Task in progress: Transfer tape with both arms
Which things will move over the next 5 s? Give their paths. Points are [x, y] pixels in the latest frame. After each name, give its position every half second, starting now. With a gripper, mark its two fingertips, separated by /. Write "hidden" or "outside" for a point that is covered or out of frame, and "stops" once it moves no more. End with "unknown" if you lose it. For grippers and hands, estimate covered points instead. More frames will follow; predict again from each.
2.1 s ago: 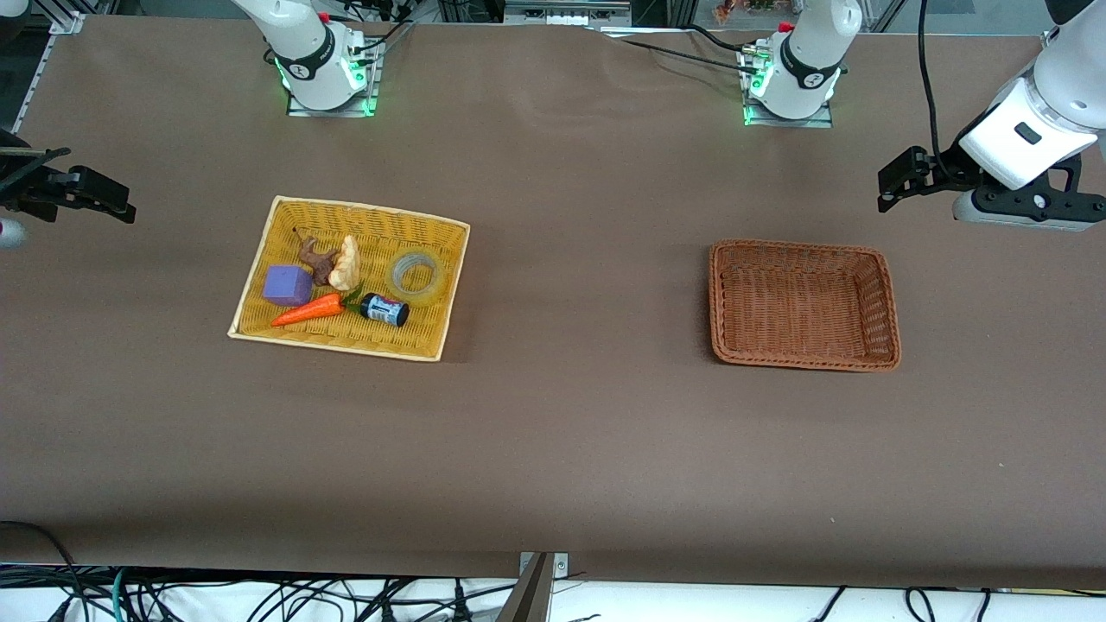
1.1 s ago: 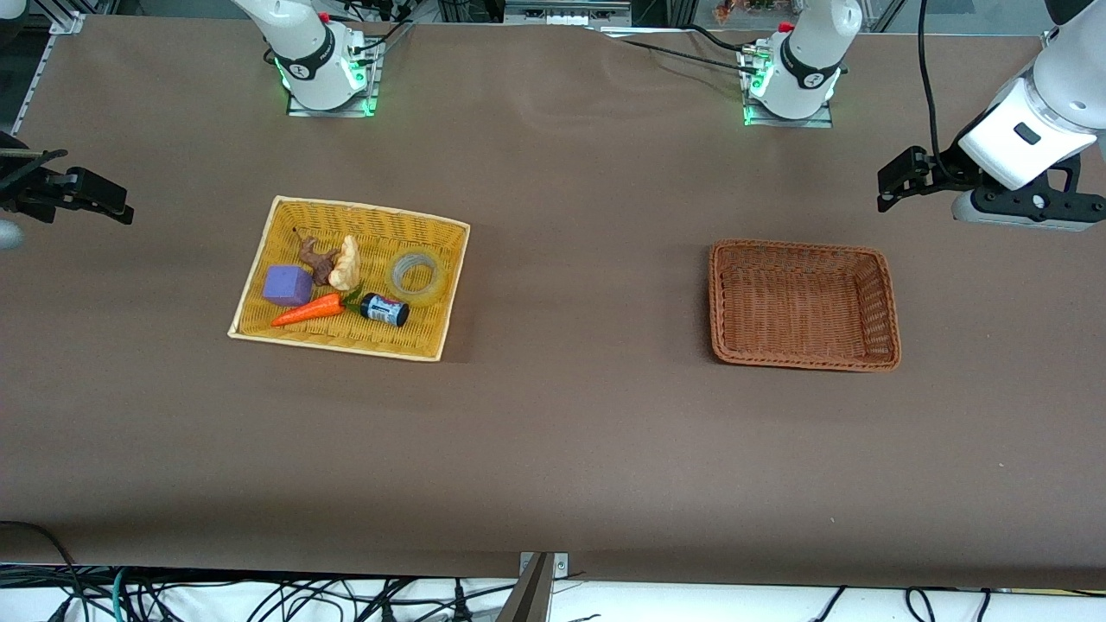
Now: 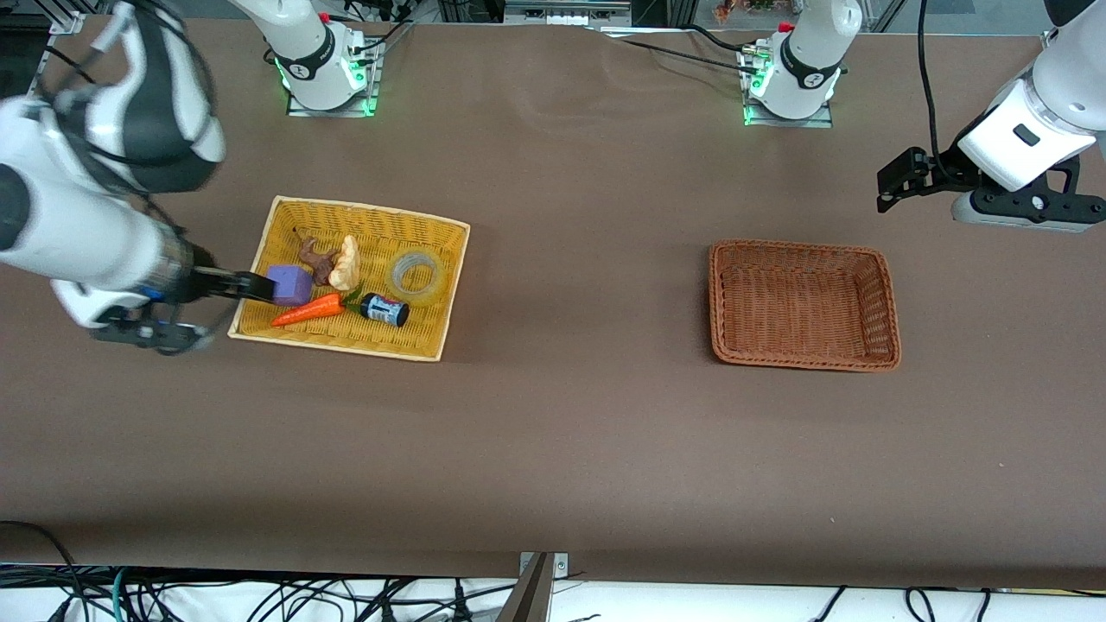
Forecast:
yellowish tape roll: [415, 273] [415, 273] [415, 273] [415, 273] [415, 273] [415, 273] [416, 273] [424, 271] [433, 270] [510, 261] [569, 273]
robot's right gripper: [212, 291]/[270, 298] [295, 302]/[348, 312] [343, 294]/[390, 304] [359, 286]/[403, 295] [360, 267]/[404, 276] [363, 263]/[405, 272] [375, 270]/[408, 276] [388, 276]/[398, 277] [379, 264]/[391, 266] [488, 253]/[499, 257] [538, 268]/[548, 271]

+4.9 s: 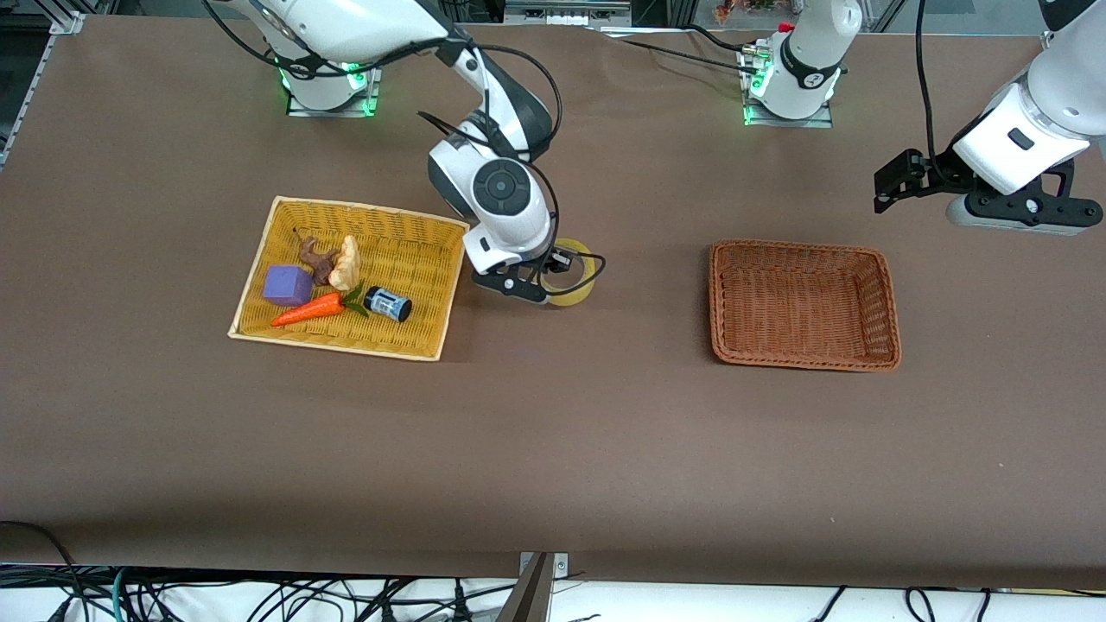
yellowish tape roll: [567, 273] [577, 275] [574, 278] [574, 278] [574, 278] [574, 278] [574, 278] [574, 278] [574, 278] [579, 278] [601, 277]
robot's left gripper: [878, 206]/[946, 214] [878, 206]/[946, 214] [878, 206]/[946, 214] [865, 213]/[930, 221] [820, 215]/[882, 227] [696, 236]/[753, 246] [605, 250]/[657, 258] [573, 263]/[619, 273] [573, 274]/[616, 284] [578, 274]/[604, 281] [586, 279]/[597, 282]
robot's right gripper: [535, 266]/[545, 269] [549, 268]/[559, 271] [544, 268]/[568, 274] [516, 282]/[562, 291] [355, 313]/[413, 316] [188, 303]/[252, 311] [41, 269]/[109, 283] [5, 213]/[73, 226] [9, 205]/[79, 215] [33, 210]/[104, 216] [37, 214]/[108, 220]

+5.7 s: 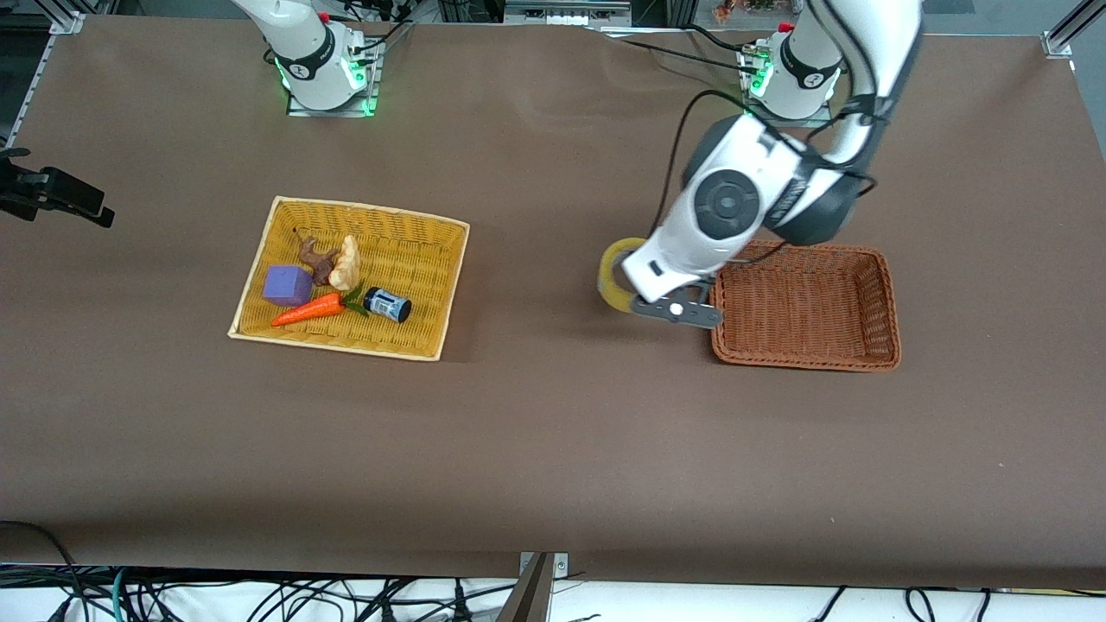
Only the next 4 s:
yellowish tape roll: [631, 275] [681, 283] [732, 291] [782, 299] stops
robot's left gripper: [657, 278]/[670, 281] [755, 294]/[767, 298] [811, 299]/[823, 302] [800, 304]/[811, 308] [789, 304]/[800, 308] [784, 303]/[819, 314] [799, 288]/[852, 304] [856, 250]/[925, 265] [900, 250]/[968, 249]

